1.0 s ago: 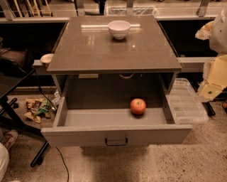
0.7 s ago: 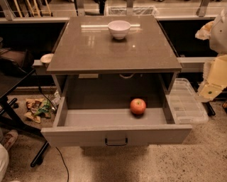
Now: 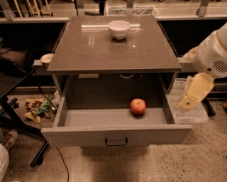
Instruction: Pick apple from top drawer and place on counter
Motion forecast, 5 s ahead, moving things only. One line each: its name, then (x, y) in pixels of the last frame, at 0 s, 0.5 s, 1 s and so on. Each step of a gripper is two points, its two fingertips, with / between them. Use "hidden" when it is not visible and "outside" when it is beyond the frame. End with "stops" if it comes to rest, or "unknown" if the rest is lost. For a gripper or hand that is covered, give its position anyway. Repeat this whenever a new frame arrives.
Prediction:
red apple: (138, 106) (138, 106) (138, 106) (138, 106) (138, 106) (138, 106) (138, 106) (138, 106) (138, 106) (139, 106) (149, 99)
robot gripper: (180, 110)/(177, 105) (163, 113)/(161, 107) (159, 113)/(156, 108) (145, 117)/(143, 110) (134, 117)/(134, 108) (131, 116)/(133, 107) (129, 116)/(132, 107) (128, 116)/(131, 107) (127, 117)/(131, 107) (131, 112)/(134, 103) (141, 105)/(144, 95)

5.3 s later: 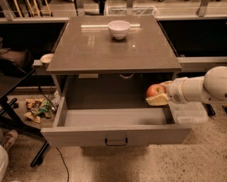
red apple: (156, 94) (158, 90) (160, 77) (159, 64) (156, 56) (151, 49) (144, 46) (141, 48) (139, 49) stops
robot gripper: (147, 101)/(151, 90) (149, 96)/(153, 85) (150, 84)/(154, 73) (150, 71)/(154, 60) (147, 63)/(150, 53) (142, 55)/(145, 46) (135, 52)/(138, 43) (132, 53)/(134, 45) (130, 54)/(133, 47) stops

